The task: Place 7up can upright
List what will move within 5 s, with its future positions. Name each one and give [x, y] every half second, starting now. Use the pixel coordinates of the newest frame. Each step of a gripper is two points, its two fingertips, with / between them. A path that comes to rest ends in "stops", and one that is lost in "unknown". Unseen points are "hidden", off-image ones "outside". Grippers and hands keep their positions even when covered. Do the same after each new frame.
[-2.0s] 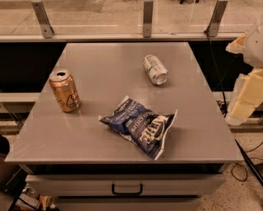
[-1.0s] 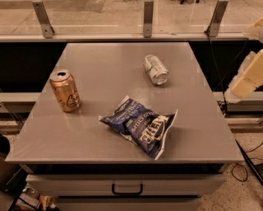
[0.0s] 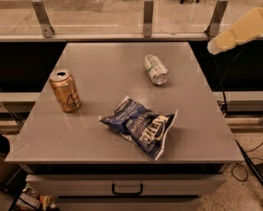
robot gripper with yellow fingers: [212, 49]/[261, 24] [202, 34]/[259, 21] [188, 24]/[248, 20] [172, 24]/[227, 19] [162, 27]/[211, 23] [152, 36]/[200, 32] [142, 44]/[192, 40] [136, 52]/[186, 45] [133, 55]/[182, 48] [129, 59]/[179, 50] [130, 61]/[180, 52]

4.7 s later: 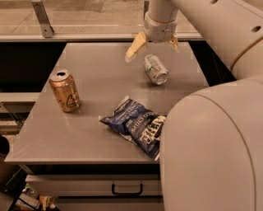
silver and green 7up can: [156, 70] [156, 70] [156, 70] [156, 70] [156, 70] [156, 70] [156, 69] [156, 67] [156, 65] [158, 60] [163, 52]
robot gripper with yellow fingers: [128, 60]/[178, 51] [131, 62]/[181, 53] [134, 65]/[184, 55] [134, 66]/[183, 58] [134, 67]/[181, 61] [142, 71]/[172, 66] [145, 71]/[167, 66] [145, 69]/[167, 64] [145, 67]/[167, 62] [147, 63]/[169, 57] [152, 55]/[173, 49]

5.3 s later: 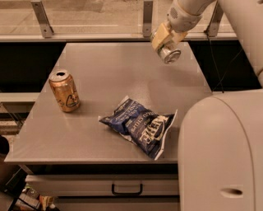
silver and green 7up can: [166, 47] [168, 39] [169, 34] [167, 34] [163, 41] [160, 48] [156, 54] [156, 56] [157, 56] stops
robot gripper with yellow fingers: [155, 49]/[174, 44] [158, 41]/[173, 35] [159, 37]/[172, 30] [157, 38]/[169, 30] [155, 45]/[165, 36] [153, 52]/[162, 42] [150, 59]/[159, 48] [150, 60]/[160, 50] [151, 61]/[161, 50] stops

